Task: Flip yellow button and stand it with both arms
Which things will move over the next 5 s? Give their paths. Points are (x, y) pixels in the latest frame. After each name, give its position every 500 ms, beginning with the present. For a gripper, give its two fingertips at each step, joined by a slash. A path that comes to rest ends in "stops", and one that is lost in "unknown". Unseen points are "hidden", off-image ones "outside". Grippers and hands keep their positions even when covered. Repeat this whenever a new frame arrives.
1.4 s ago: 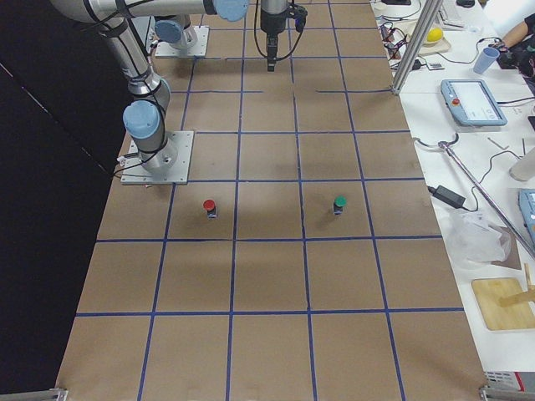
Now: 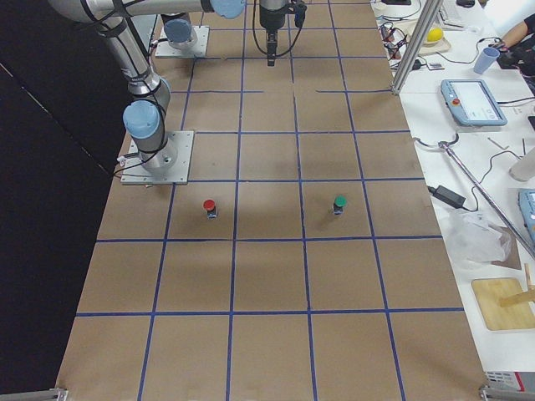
robot's left gripper: outside outside (279, 5)/(279, 12) (277, 12)/(278, 19) (277, 14)/(277, 19) (277, 15)/(277, 18) (279, 13)/(279, 15) (283, 20)/(282, 19) (287, 29)/(287, 25) (287, 27)/(286, 21) (285, 24)/(284, 18)
robot's right gripper: (271, 47)/(271, 65) (275, 46)/(268, 64) (271, 49)/(258, 64) (274, 37)/(256, 52) (275, 35)/(256, 49) (274, 37)/(254, 50) (274, 34)/(254, 46) (282, 29)/(260, 41) (287, 23)/(264, 34) (291, 24)/(268, 34) (293, 29)/(270, 38)

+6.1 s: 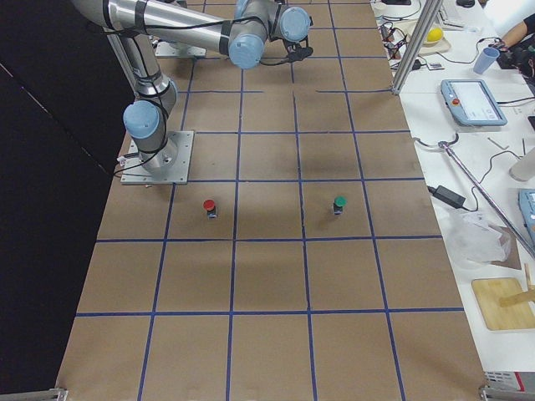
yellow push button: hidden hidden hidden hidden hidden hidden hidden hidden hidden (278, 101) (283, 134)
robot's left gripper: (283, 24)/(281, 17) (282, 24)/(281, 17) (282, 24)/(281, 17) (282, 24)/(281, 17) (282, 23)/(281, 16) (282, 23)/(281, 16) (282, 24)/(281, 16) (286, 25)/(283, 8) (304, 15)/(301, 4) (298, 3)/(300, 6) outside/(294, 2)
robot's right gripper: (301, 27)/(278, 36) (300, 28)/(279, 35) (299, 29)/(279, 36) (298, 28)/(275, 36) (295, 30)/(272, 37) (291, 30)/(276, 35) (289, 31)/(279, 34) (291, 32)/(281, 36) (289, 54)/(280, 60) (285, 92)/(279, 100) (290, 133)/(287, 142)

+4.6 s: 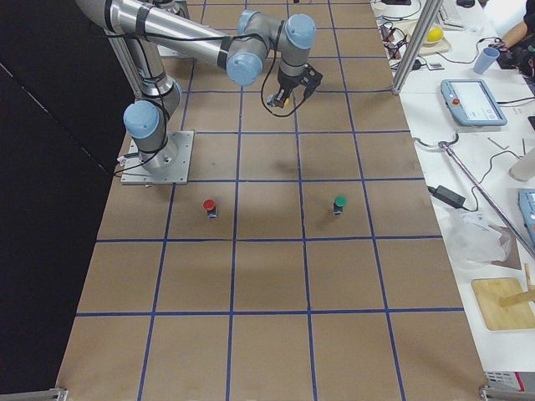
yellow push button: (278, 101) (284, 141) (290, 166) (295, 185) (292, 188) (290, 192) (288, 195) (285, 197) (283, 200) stops
robot's left gripper: outside/(297, 5) outside/(294, 2) outside/(292, 3) outside/(288, 2) outside/(286, 5) outside/(284, 5) outside/(284, 2) outside/(274, 2) stops
robot's right gripper: (286, 99)/(281, 107) (291, 138)/(288, 146) (297, 163)/(296, 172) (300, 183)/(299, 192) (300, 187)/(299, 196) (297, 188)/(295, 197) (294, 190)/(291, 198) (291, 192)/(287, 200) (290, 197)/(284, 204) (288, 199)/(282, 207) (290, 202)/(284, 210)

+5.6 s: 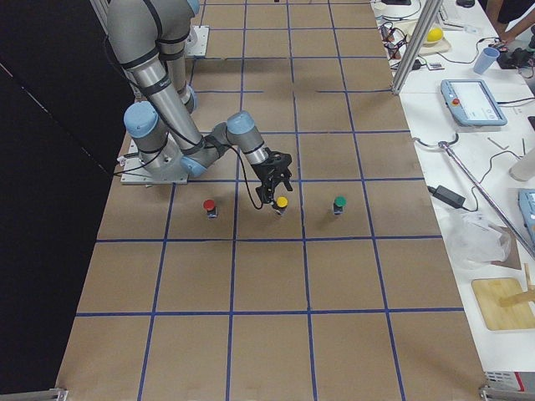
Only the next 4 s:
robot's right gripper: (291, 193)/(277, 209) (289, 185)/(276, 202) (290, 167)/(278, 184) (287, 132)/(278, 150) (275, 77)/(272, 94) (258, 51)/(256, 66) (254, 50)/(252, 66) stops

